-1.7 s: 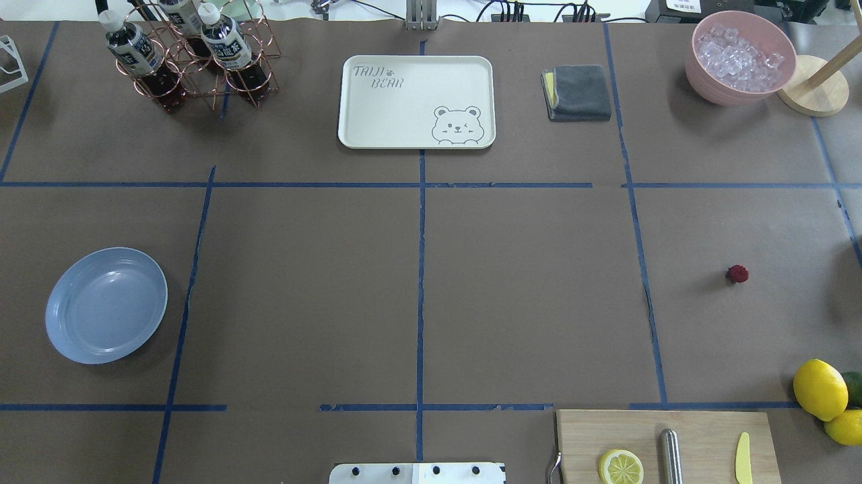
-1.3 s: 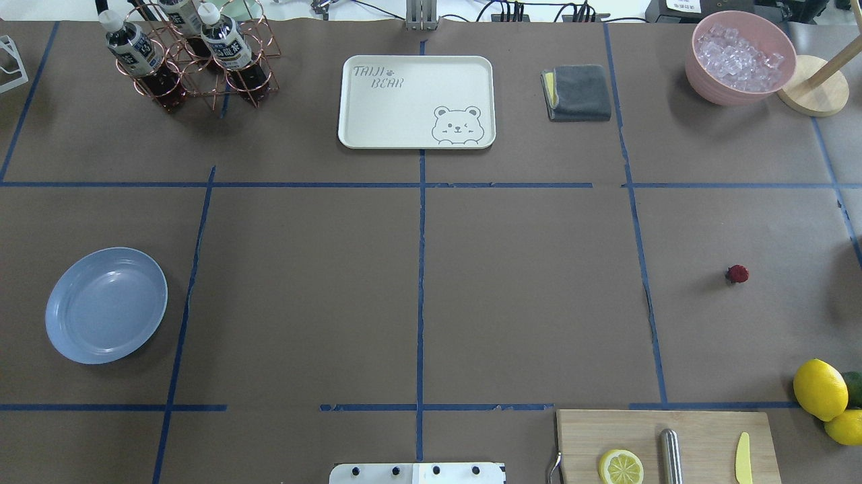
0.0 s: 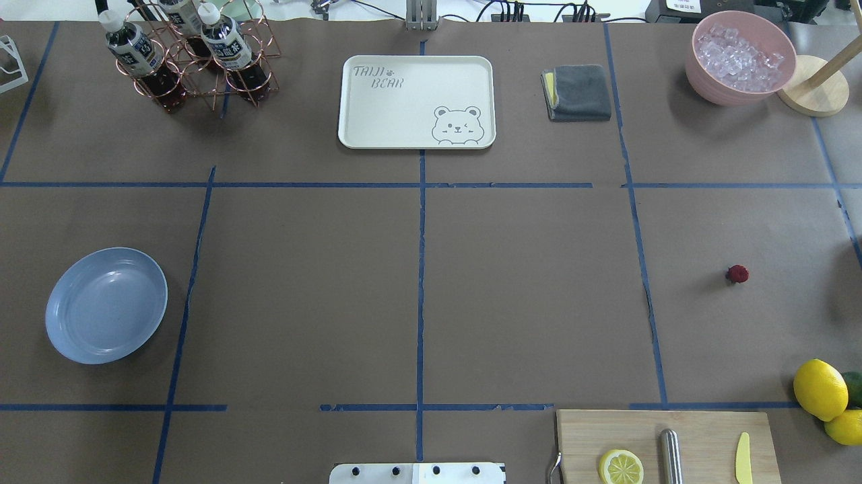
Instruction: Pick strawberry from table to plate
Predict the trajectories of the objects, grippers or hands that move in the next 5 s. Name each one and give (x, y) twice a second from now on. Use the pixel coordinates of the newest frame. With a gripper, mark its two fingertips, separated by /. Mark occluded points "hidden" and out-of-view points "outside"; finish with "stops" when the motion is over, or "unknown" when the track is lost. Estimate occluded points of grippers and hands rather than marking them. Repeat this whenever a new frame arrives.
blue plate: (106, 305) (106, 305) (106, 305) (108, 306) (117, 304) (224, 278) (355, 294) (415, 301) (422, 295) stops
robot's left gripper: outside outside/(14, 281) (37, 286)/(71, 296) (49, 290)/(74, 298) (70, 290)/(71, 291) (145, 269)/(147, 270) (323, 309)/(325, 309) (362, 314)/(364, 313) (368, 307)/(370, 306) (370, 307)/(372, 307) (360, 310)/(384, 303)

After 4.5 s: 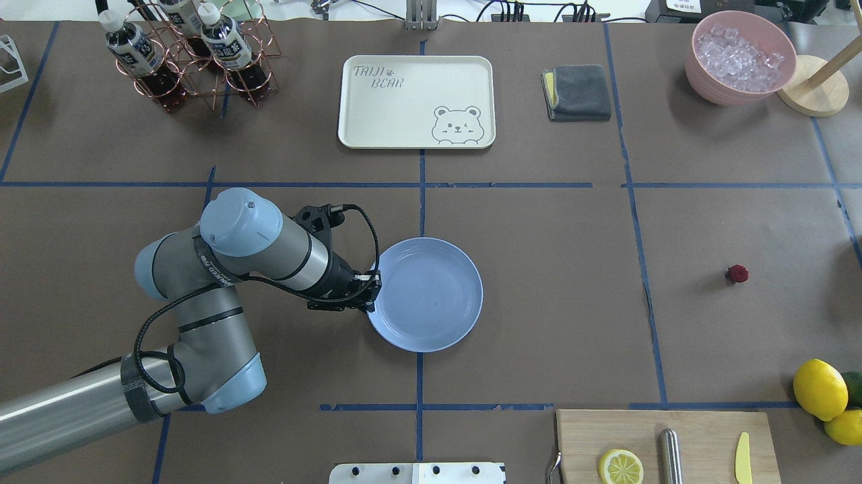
red strawberry: (737, 274) (737, 274) (737, 274) (737, 274) (737, 274) (737, 274) (737, 274) (737, 274) (701, 266) (603, 258) (478, 272)
robot's left gripper: (370, 307)/(372, 307) (361, 310)/(383, 303) (356, 306)/(389, 297) (346, 306)/(384, 295) (345, 306)/(384, 295) (345, 307)/(385, 295) (344, 307)/(385, 295) (344, 306)/(385, 294) (345, 304)/(386, 292) (309, 279)/(350, 267) (226, 258)/(268, 252)
robot's right gripper: outside outside (801, 271)/(847, 265) (726, 264)/(769, 259) (714, 269)/(758, 262) (717, 272)/(756, 265) (719, 275)/(755, 269) (724, 276)/(747, 272) (712, 265)/(727, 263) (579, 253)/(595, 257) (437, 274)/(454, 281)

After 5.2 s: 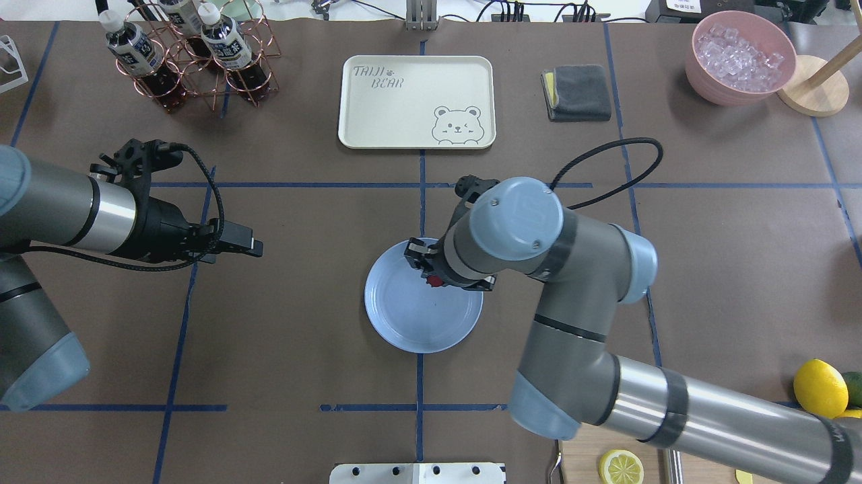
red strawberry: (435, 277) hidden hidden hidden hidden (424, 296) stops
robot's left gripper: (204, 252)/(247, 247) (180, 241)/(225, 238) (180, 241)/(225, 238) (181, 240)/(225, 237) (182, 240)/(227, 237) (177, 241)/(221, 239) (113, 235)/(157, 244) outside/(16, 244) outside outside outside
robot's right gripper: (407, 269)/(423, 276) (409, 278)/(425, 284) (413, 290)/(430, 297) (416, 294)/(432, 300) (413, 292)/(437, 302) (421, 271)/(470, 291) (568, 253)/(622, 262) (749, 216)/(801, 211) outside outside outside

